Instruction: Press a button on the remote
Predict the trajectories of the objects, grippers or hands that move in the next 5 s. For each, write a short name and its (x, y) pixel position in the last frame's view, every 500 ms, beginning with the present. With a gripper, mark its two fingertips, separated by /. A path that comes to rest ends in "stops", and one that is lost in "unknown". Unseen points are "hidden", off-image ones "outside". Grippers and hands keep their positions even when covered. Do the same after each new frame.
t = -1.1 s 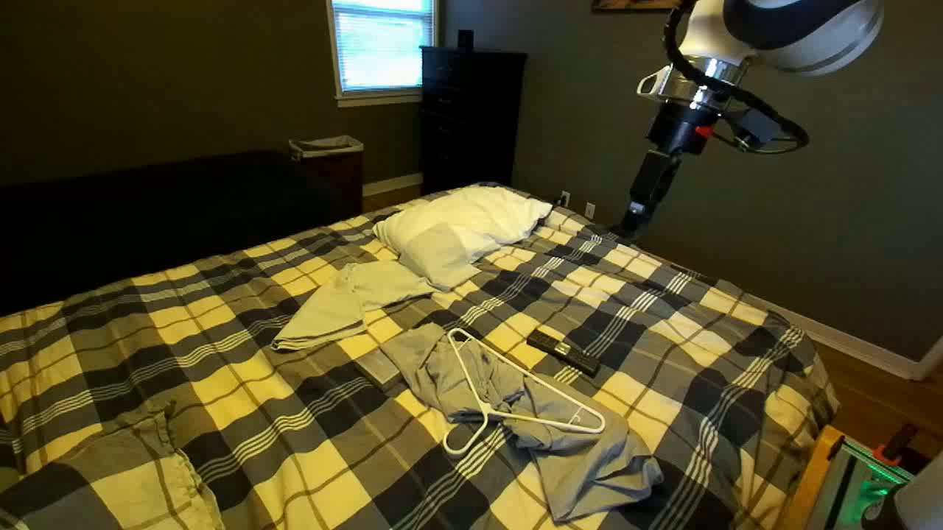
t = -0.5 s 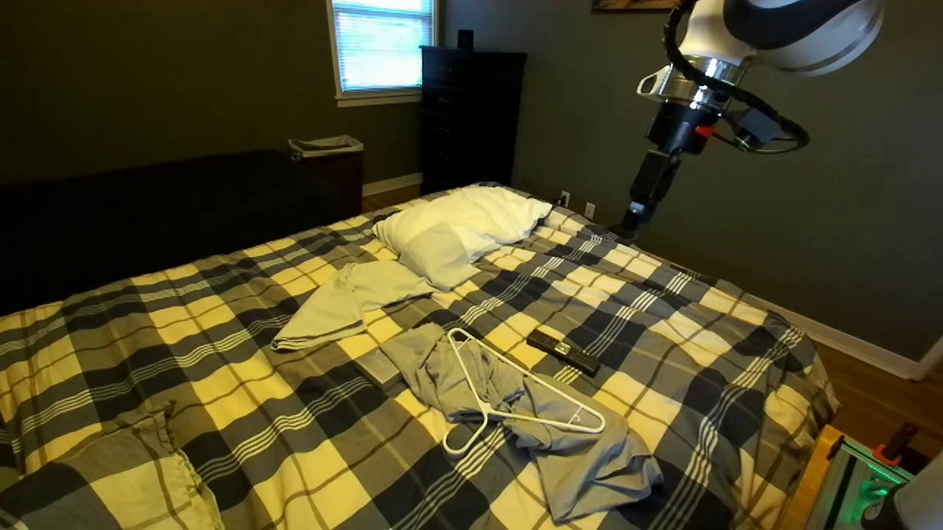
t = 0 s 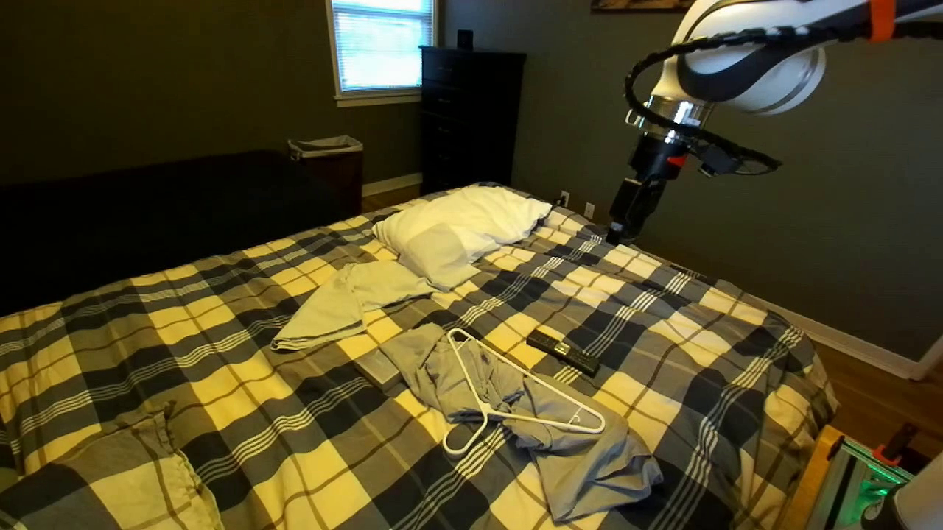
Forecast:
gripper: (631, 235)/(614, 244) (616, 258)/(597, 269) (597, 288)/(590, 293) (585, 297)/(585, 297) (577, 299)/(577, 299) (567, 311)/(567, 311) (554, 320)/(554, 320) (545, 331)/(545, 331) stops

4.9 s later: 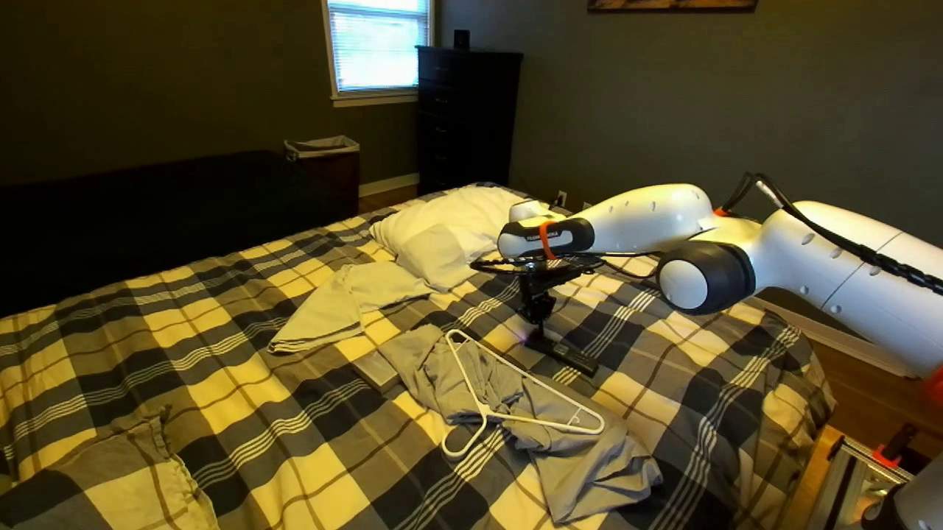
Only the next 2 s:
gripper: (541, 335)/(541, 335) (542, 336)/(541, 336) (543, 325)/(542, 325) (527, 286)/(525, 287) (504, 278)/(491, 290)

